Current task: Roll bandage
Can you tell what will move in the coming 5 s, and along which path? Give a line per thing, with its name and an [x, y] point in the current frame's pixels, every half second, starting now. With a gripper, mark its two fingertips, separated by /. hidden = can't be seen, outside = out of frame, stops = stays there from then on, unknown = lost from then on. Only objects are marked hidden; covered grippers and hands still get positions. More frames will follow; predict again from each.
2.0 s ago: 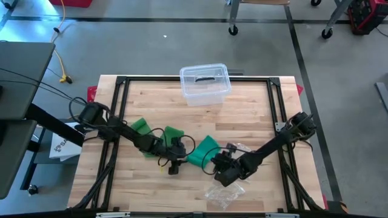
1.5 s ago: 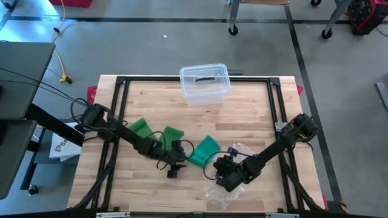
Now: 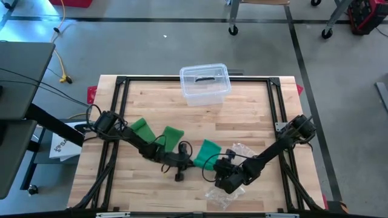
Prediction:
robot's left gripper: [196, 165]/[196, 167] [196, 170]/[196, 172] [197, 168]/[197, 169] [195, 164]/[195, 164] [193, 164]/[193, 164] [193, 162]/[193, 165] [187, 163]/[186, 166] [192, 164]/[192, 168] [191, 162]/[190, 166] [191, 158]/[191, 164] [195, 159]/[195, 166]
robot's right gripper: [212, 166]/[213, 162] [211, 164]/[212, 162] [214, 166]/[215, 164] [218, 165]/[222, 159] [219, 171]/[222, 165] [219, 178]/[221, 171] [219, 174]/[221, 168] [218, 175]/[220, 169] [218, 175]/[220, 169] [215, 173]/[217, 168] [210, 169]/[211, 163]

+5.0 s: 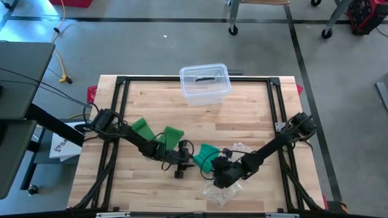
teal elastic bandage: [207, 158] [208, 159] [207, 160] [203, 161] [203, 159] [204, 156] [205, 160] [210, 163] [210, 162] [207, 160] [206, 171]
robot's left gripper: [195, 159]/[195, 166] [197, 164]/[196, 166] [192, 169]/[192, 169] [188, 169]/[188, 170] [188, 169]/[188, 169] [188, 171]/[188, 171] [197, 164]/[197, 164] [205, 152]/[205, 152] [203, 154]/[203, 154] [196, 171]/[196, 171] [190, 183]/[190, 183]
robot's right gripper: [210, 169]/[211, 163] [211, 170]/[212, 164] [214, 169]/[216, 163] [216, 156]/[218, 151] [215, 148]/[215, 147] [213, 132]/[213, 132] [200, 153]/[200, 153] [205, 174]/[205, 174] [204, 176]/[204, 176] [209, 138]/[209, 138] [219, 142]/[219, 142]

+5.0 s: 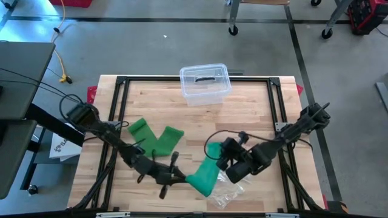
teal elastic bandage: [206, 171] [206, 176] [211, 174] [216, 171] [220, 169] [218, 167] [208, 170] [200, 163] [195, 156] [195, 162] [196, 168]
robot's left gripper: [190, 183]/[190, 183] [185, 193]/[185, 193] [190, 204]/[190, 204] [206, 188]/[206, 188] [214, 165]/[214, 165] [211, 149]/[211, 149] [198, 150]/[198, 150] [188, 153]/[188, 153] [184, 156]/[184, 156] [186, 158]/[186, 158] [189, 154]/[189, 154]
robot's right gripper: [219, 142]/[219, 142] [213, 148]/[213, 148] [221, 137]/[221, 137] [220, 136]/[220, 136] [219, 172]/[219, 172] [215, 195]/[215, 195] [211, 194]/[211, 194] [209, 199]/[208, 191] [214, 186]/[215, 178] [202, 179]/[203, 171] [193, 191]/[193, 190]

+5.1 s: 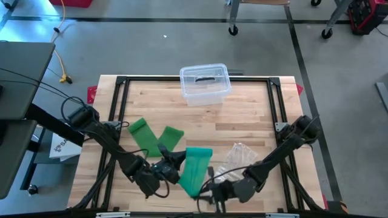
teal elastic bandage: [196, 170] [194, 173] [192, 177] [192, 175] [192, 175] [194, 178] [197, 179] [200, 177] [203, 176] [206, 189] [207, 193]
robot's left gripper: [189, 151]/[189, 151] [186, 157]/[186, 157] [178, 179]/[178, 179] [181, 171]/[181, 171] [182, 170]/[182, 170] [185, 170]/[185, 170] [188, 175]/[188, 175] [186, 173]/[186, 173] [184, 162]/[185, 167] [183, 170]/[183, 177] [188, 187]/[185, 195]
robot's right gripper: [191, 199]/[191, 199] [195, 195]/[195, 195] [203, 165]/[203, 165] [202, 181]/[203, 179] [209, 191]/[211, 181] [203, 188]/[204, 179] [203, 184]/[204, 176] [199, 177]/[201, 170] [206, 178]/[206, 177] [217, 195]/[217, 195] [217, 198]/[217, 197]

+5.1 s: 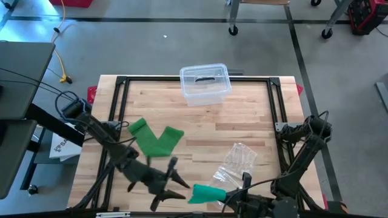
teal elastic bandage: [207, 194] [208, 186] [209, 182] [207, 188] [206, 195] [207, 197] [210, 195] [219, 192] [227, 188] [223, 186] [219, 189]
robot's left gripper: [191, 189]/[187, 198] [199, 193]/[193, 204] [199, 180]/[197, 192] [210, 180]/[208, 190] [209, 178]/[209, 178] [202, 176]/[202, 176] [194, 190]/[194, 192] [211, 186]/[206, 195] [219, 182]/[213, 194] [227, 184]/[223, 195] [229, 178]/[229, 178]
robot's right gripper: [217, 198]/[217, 197] [218, 193]/[218, 193] [214, 183]/[214, 183] [214, 188]/[214, 188] [213, 197]/[213, 197] [214, 202]/[214, 202] [217, 198]/[217, 198] [225, 198]/[225, 198] [235, 194]/[235, 194] [231, 190]/[231, 190] [226, 203]/[226, 199]

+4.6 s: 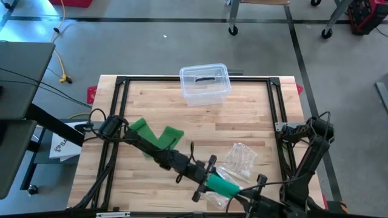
teal elastic bandage: [222, 186] [218, 190] [213, 189] [210, 189] [208, 192] [204, 191] [195, 179] [189, 172] [187, 171] [188, 171] [196, 168]
robot's left gripper: [228, 185]/[225, 193] [229, 176]/[229, 176] [223, 169]/[223, 169] [215, 173]/[215, 173] [214, 180]/[214, 182] [212, 188]/[211, 196] [207, 182]/[204, 191] [189, 167]/[187, 175] [176, 162]/[174, 169] [186, 167]/[182, 172] [196, 166]/[195, 168]
robot's right gripper: [229, 191]/[229, 191] [224, 209]/[225, 203] outside/[219, 212] [220, 212]/[220, 202] [216, 205]/[216, 196] [215, 202]/[216, 193] [216, 200]/[218, 190] [211, 186]/[212, 178] stops

